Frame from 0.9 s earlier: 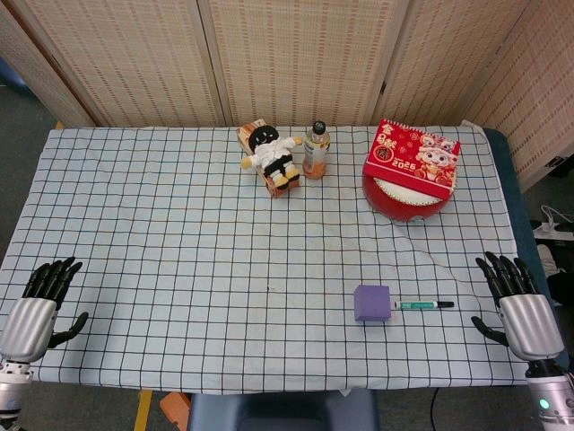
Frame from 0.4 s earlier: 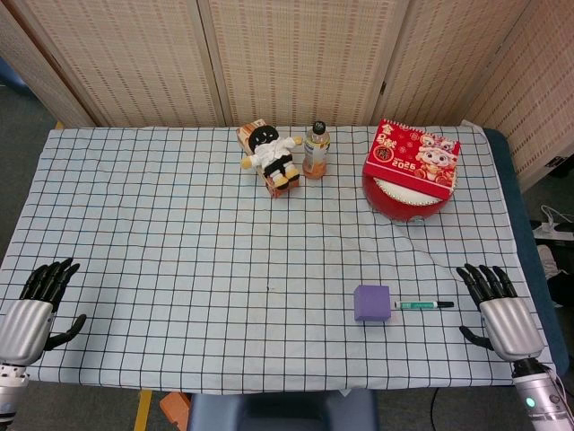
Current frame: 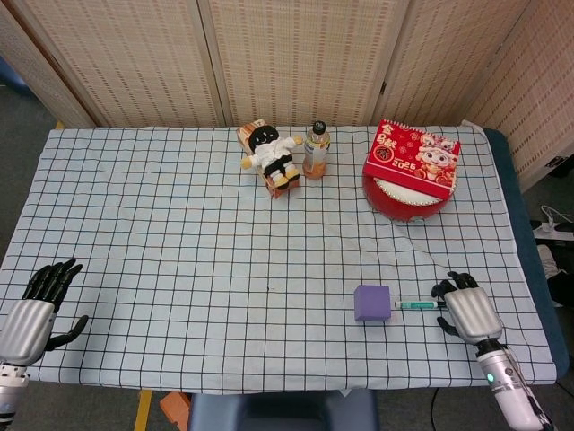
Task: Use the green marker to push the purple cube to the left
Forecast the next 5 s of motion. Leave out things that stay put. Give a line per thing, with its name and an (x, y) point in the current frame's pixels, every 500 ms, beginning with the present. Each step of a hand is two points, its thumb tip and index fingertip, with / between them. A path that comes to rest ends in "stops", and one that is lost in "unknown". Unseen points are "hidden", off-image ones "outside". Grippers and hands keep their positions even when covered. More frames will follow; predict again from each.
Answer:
purple cube: (372, 304) (372, 304) (372, 304) (372, 304) (372, 304) (372, 304) (367, 304) (339, 306) (329, 309) (304, 307) (266, 303)
green marker: (424, 305) (424, 305) (425, 306) (428, 310) (432, 309) (436, 301) (414, 300) (384, 298) (375, 307) (349, 305) (310, 301)
right robot hand: (439, 319)/(433, 293) (420, 312)/(415, 292) (418, 313)/(413, 295) (418, 314)/(414, 297) (423, 312)/(420, 295) (427, 305)/(425, 288) (404, 306)/(398, 288) (374, 304)/(365, 286) (366, 313)/(355, 294) (341, 311)/(330, 292) (302, 307)/(292, 287)

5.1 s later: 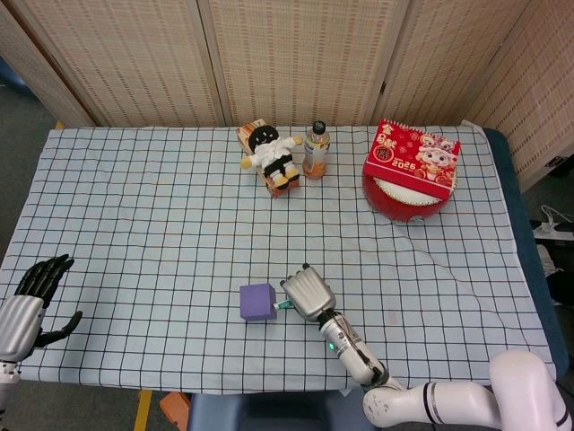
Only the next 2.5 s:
purple cube: (258, 303) (225, 294) (205, 290) (201, 287) stops
green marker: (302, 301) (269, 292) (249, 288) (255, 284) (355, 280) (378, 296)
left robot hand: (81, 312)/(74, 260) (77, 311)/(71, 259) (77, 312)/(71, 260) (79, 314)/(73, 262) (84, 315)/(79, 263) (88, 316)/(84, 265)
right robot hand: (294, 306)/(283, 286) (261, 300)/(248, 280) (240, 297)/(228, 278) (245, 292)/(234, 272) (346, 288)/(337, 266) (369, 303)/(352, 268)

